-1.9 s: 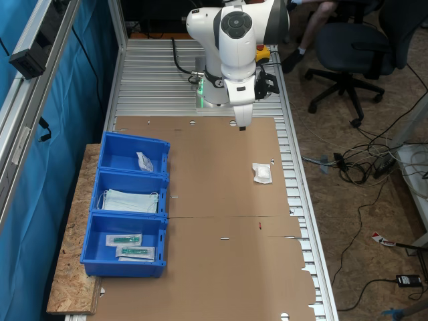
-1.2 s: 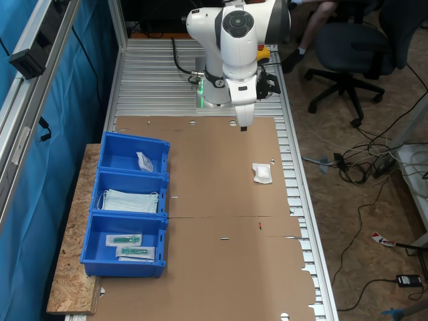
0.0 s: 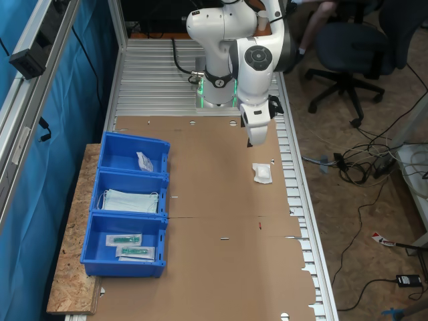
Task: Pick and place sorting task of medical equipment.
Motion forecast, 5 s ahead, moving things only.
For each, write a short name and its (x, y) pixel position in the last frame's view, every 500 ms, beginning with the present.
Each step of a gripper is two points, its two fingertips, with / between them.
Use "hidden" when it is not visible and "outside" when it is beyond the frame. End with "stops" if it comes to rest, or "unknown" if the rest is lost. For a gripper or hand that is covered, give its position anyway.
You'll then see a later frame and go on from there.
gripper: (250, 146)/(244, 127) (254, 150)/(248, 132) (255, 161)/(249, 144) (257, 171)/(251, 154) (266, 173)/(259, 156) (270, 175)/(262, 159) (270, 179)/(263, 163) (268, 180)/(261, 163) (265, 180)/(259, 163) stops

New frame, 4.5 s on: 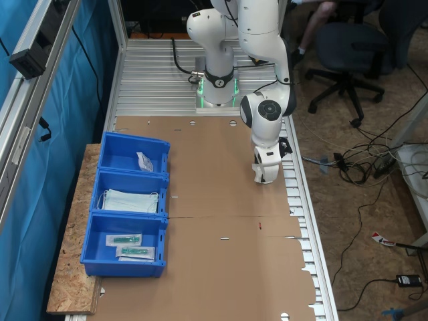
white gauze packet: (262, 173) (263, 174) (263, 173) (263, 173) (265, 171) (262, 167) (241, 158) (205, 146) (178, 137) (166, 133) (154, 129)
gripper: (264, 181)/(257, 164) (264, 181)/(257, 164) (263, 179)/(258, 167) (261, 174)/(260, 172) (264, 174)/(263, 172) (265, 169)/(263, 166) (240, 159)/(240, 157) (198, 146)/(199, 144) (169, 136)/(171, 134) (158, 131)/(160, 129) (148, 127)/(150, 125)

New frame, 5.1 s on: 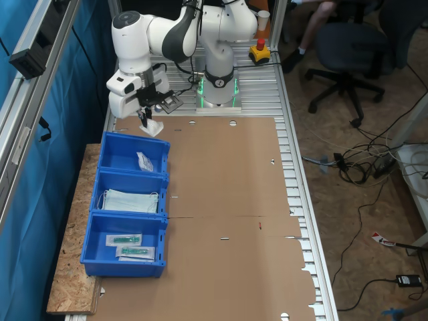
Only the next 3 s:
white gauze packet: (152, 128) (145, 128) (143, 128) (143, 128) (142, 128) (142, 146) (142, 164)
gripper: (146, 127)/(149, 125) (140, 127)/(143, 125) (138, 127)/(141, 125) (138, 127)/(140, 125) (137, 127)/(140, 126) (133, 128)/(139, 124) (127, 132)/(145, 121)

